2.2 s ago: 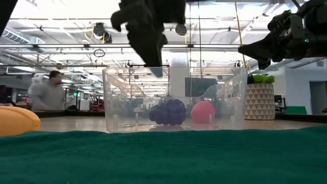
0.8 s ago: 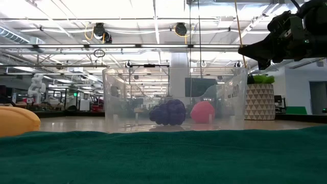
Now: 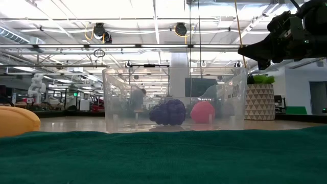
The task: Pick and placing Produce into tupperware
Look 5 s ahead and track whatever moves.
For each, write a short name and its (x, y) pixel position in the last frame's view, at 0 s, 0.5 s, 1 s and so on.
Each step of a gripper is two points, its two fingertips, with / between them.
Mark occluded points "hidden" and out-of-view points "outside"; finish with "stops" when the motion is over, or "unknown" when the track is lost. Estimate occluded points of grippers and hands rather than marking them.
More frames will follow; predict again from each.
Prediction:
robot's left gripper: outside outside outside outside outside (95, 2)/(95, 2) (98, 4)/(98, 4) (99, 10)/(99, 10) (99, 14)/(99, 14) (100, 26)/(100, 26) (99, 27)/(99, 27)

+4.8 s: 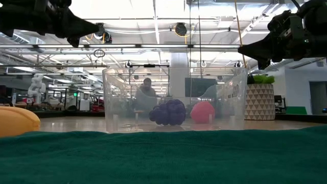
robot's right gripper: (240, 67)/(240, 67) (240, 67)/(240, 67) (240, 64)/(240, 64) (238, 42)/(238, 42) (234, 37)/(234, 37) (227, 26)/(227, 26) (221, 21)/(221, 21) (214, 21)/(214, 21) (204, 27)/(204, 27) (194, 28)/(194, 28) (187, 34)/(187, 34)

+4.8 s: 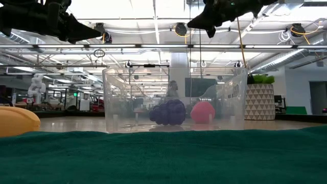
robot's right gripper: (189, 31)/(189, 31) (180, 35)/(180, 35) (178, 46)/(178, 46) (189, 57)/(189, 57) (196, 83)/(196, 83) (190, 86)/(190, 86) (196, 87)/(196, 87) (195, 87)/(195, 87) (197, 86)/(193, 87) (199, 86)/(191, 88) (200, 85)/(191, 87)

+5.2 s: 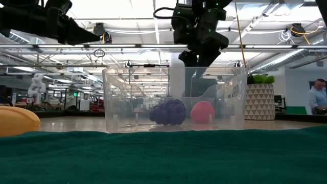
red toy fruit: (203, 112) (203, 112) (203, 112) (203, 112) (203, 112) (203, 112) (203, 112) (204, 111) (203, 105) (199, 96) (194, 88)
robot's right gripper: (197, 84)/(188, 87) (200, 92)/(189, 94) (204, 103)/(194, 105) (206, 111)/(195, 112) (206, 116)/(195, 117) (204, 122)/(194, 122) (204, 123)/(194, 122) (207, 123)/(197, 123) (202, 113)/(193, 114) (201, 105)/(193, 107) (196, 96)/(188, 98)

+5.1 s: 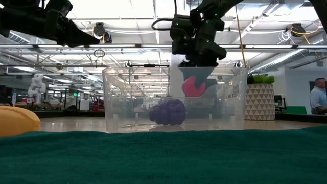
red toy fruit: (194, 86) (194, 72) (197, 69) (195, 57) (196, 53) (198, 49) (199, 44) (199, 39) (197, 35) (194, 33) (194, 35)
robot's right gripper: (195, 94)/(187, 97) (196, 80)/(187, 82) (199, 78)/(190, 80) (194, 64)/(185, 67) (198, 62)/(188, 67) (201, 56)/(190, 64) (203, 52)/(191, 61) (202, 48)/(190, 58) (200, 42)/(188, 53) (195, 39)/(186, 52) (193, 40)/(186, 54)

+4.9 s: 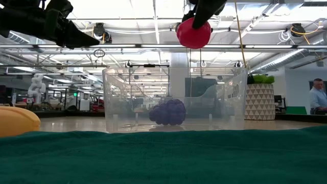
red toy fruit: (194, 33) (195, 40) (196, 47) (195, 57) (197, 66) (197, 68) (198, 72) (198, 75) (197, 84) (200, 87) (201, 94)
robot's right gripper: (194, 39)/(186, 52) (193, 44)/(188, 58) (193, 48)/(187, 62) (194, 65)/(189, 76) (194, 73)/(190, 84) (196, 73)/(190, 84) (193, 87)/(187, 96) (196, 85)/(186, 94) (195, 94)/(185, 101) (199, 100)/(186, 104) (203, 110)/(189, 112)

